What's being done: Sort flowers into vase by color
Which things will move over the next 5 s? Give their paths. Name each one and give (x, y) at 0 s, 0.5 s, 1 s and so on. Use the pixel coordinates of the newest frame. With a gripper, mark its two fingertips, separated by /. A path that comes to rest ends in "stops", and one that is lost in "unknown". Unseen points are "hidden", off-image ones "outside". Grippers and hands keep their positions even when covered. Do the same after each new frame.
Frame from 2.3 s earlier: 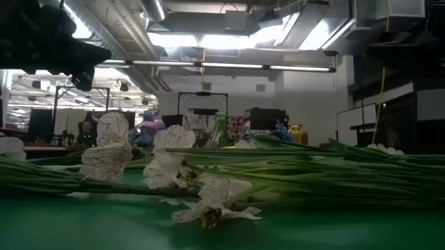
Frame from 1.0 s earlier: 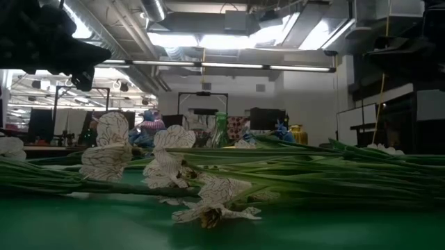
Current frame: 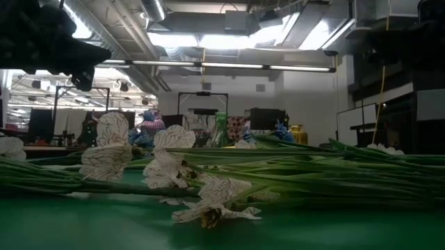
yellow tulip: hidden hidden hidden hidden hidden hidden hidden hidden hidden (301, 111) (277, 42)
robot's right gripper: (371, 36)/(368, 37) (374, 22)/(371, 24) (391, 81)/(383, 83) (402, 121)/(384, 124) (334, 121)/(327, 121) (314, 149)/(311, 146) (312, 149)/(309, 148) (318, 167)/(314, 164) (316, 165)/(315, 164) (271, 114)/(271, 114) (250, 19)/(250, 19)

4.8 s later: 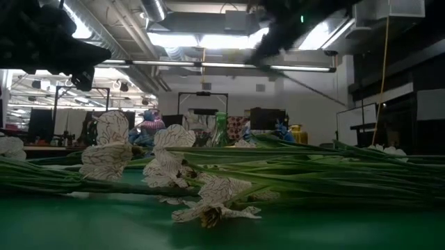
yellow tulip: (268, 71) (289, 18) (300, 38) (297, 42) (294, 46) (292, 51) (291, 62) (288, 72) (283, 78) (278, 84) (275, 84)
robot's right gripper: (243, 59)/(243, 59) outside (296, 10)/(296, 10) (293, 25)/(293, 25) (289, 25)/(289, 26) (286, 27)/(286, 27) (280, 38)/(281, 39) (284, 52)/(285, 52) (281, 54)/(286, 56) (278, 63)/(285, 65) (279, 50)/(284, 53)

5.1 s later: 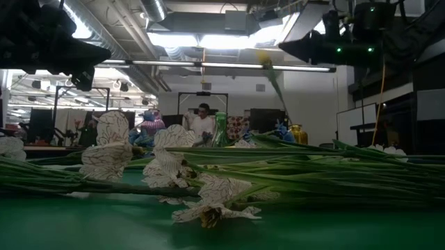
white flower bunch with long leaves: (275, 174) (275, 174) (275, 174) (275, 174) (275, 174) (275, 174) (275, 174) (275, 174) (275, 174) (279, 172) (290, 163)
robot's left gripper: (108, 55)/(108, 55) (108, 55)/(108, 55) (108, 55)/(108, 55) (110, 55)/(110, 55) (110, 52)/(110, 52) (105, 27)/(105, 26) (104, 13)/(100, 7) (106, 21)/(100, 12) (110, 33)/(97, 14) (110, 44)/(98, 24) (110, 45)/(98, 25)
robot's right gripper: (277, 44)/(280, 47) (266, 32)/(261, 36) (268, 21)/(262, 24) (277, 29)/(267, 34) (264, 41)/(257, 44) (293, 37)/(272, 46) outside/(411, 71) outside/(442, 158) outside/(442, 177) outside/(437, 214) (441, 207)/(437, 206)

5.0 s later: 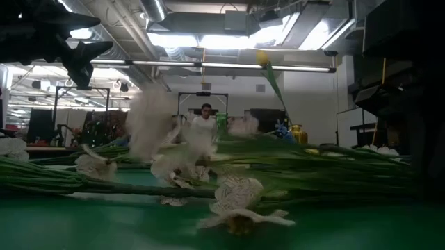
white flower bunch with long leaves: (289, 165) (272, 111) (253, 55) (231, 8) (195, 17) (161, 16) (154, 18) (159, 25) (159, 30) (152, 33) (146, 41)
robot's left gripper: (110, 44)/(98, 24) (110, 48)/(99, 28) (110, 48)/(99, 28) (111, 48)/(98, 29) (110, 53)/(99, 34) (110, 60)/(98, 42) stops
robot's right gripper: (443, 208)/(439, 206) (360, 121)/(358, 121) (305, 40)/(304, 39) outside (192, 9)/(192, 9) (160, 13)/(160, 14) (154, 34)/(155, 34) (158, 50)/(159, 51) (159, 53)/(159, 53) (155, 58)/(155, 58) (153, 67)/(154, 67)

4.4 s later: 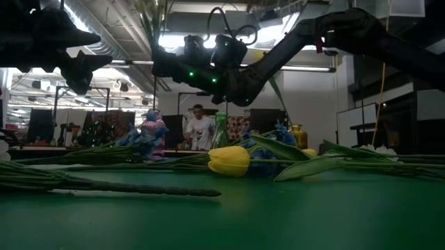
white flower bunch with long leaves: (153, 32) (147, 40) (141, 48) (135, 56) (136, 62) (136, 69) (137, 75) (137, 75) (137, 75) (137, 75) hidden
robot's right gripper: (154, 58)/(155, 58) (153, 66)/(154, 66) (151, 74)/(154, 75) (146, 80)/(153, 81) (139, 87)/(146, 88) (142, 89)/(147, 89) (166, 93)/(168, 93) (153, 44)/(149, 45) (73, 41)/(86, 42) (28, 109)/(55, 107) (44, 166)/(70, 155)

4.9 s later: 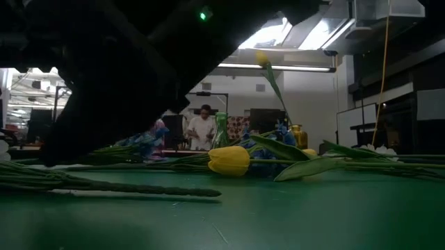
white flower bunch with thick stem: (52, 178) (53, 179) (54, 179) (53, 179) (51, 163) (81, 112) (156, 95) hidden hidden hidden hidden
robot's right gripper: (44, 155)/(70, 146) (47, 182)/(72, 169) (62, 188)/(85, 174) (63, 201)/(71, 197) (80, 172)/(81, 171) (155, 119)/(156, 119) (236, 64)/(236, 64) outside outside outside outside

